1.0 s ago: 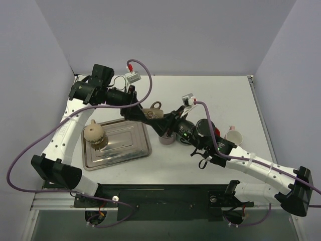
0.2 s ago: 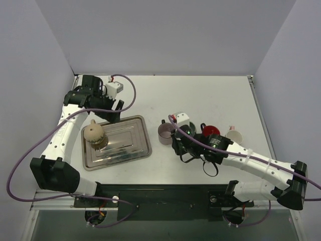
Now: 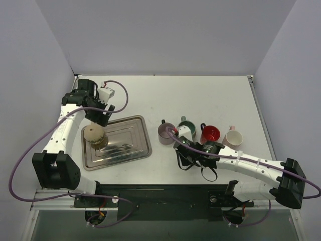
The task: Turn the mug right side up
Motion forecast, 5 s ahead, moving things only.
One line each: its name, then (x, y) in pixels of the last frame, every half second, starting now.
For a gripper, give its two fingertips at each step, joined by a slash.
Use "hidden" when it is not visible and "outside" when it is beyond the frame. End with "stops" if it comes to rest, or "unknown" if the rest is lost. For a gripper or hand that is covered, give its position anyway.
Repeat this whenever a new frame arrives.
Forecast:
round tan mug: (94, 133) (94, 134) (95, 134) (104, 139) (104, 140) (104, 141) (116, 119) (140, 126) (148, 128) hidden (165, 154)
robot's left gripper: (92, 117)/(107, 125) (90, 125)/(104, 132) (97, 123)/(109, 129) (116, 136)/(123, 146) (118, 137)/(116, 152) (116, 142)/(116, 145) (129, 113)/(130, 116) (148, 111)/(149, 114) (154, 112)/(154, 115) (100, 106)/(115, 109) (97, 122)/(112, 125)
robot's right gripper: (182, 159)/(182, 159) (178, 162)/(185, 161) (177, 162)/(187, 159) (179, 160)/(190, 157) (180, 160)/(191, 157) (181, 159)/(192, 156) (178, 154)/(193, 148) (154, 137)/(165, 127) (141, 139)/(142, 139) (153, 157)/(154, 157) (156, 165)/(157, 165)

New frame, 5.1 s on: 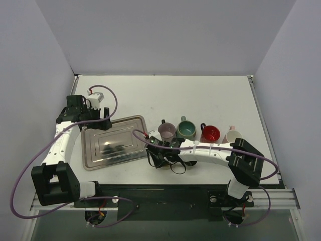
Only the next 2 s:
robot's right gripper: (156, 164)/(157, 164) (145, 159)/(160, 150) (230, 122)/(250, 129) (240, 137)/(257, 148) (239, 136)/(256, 147)

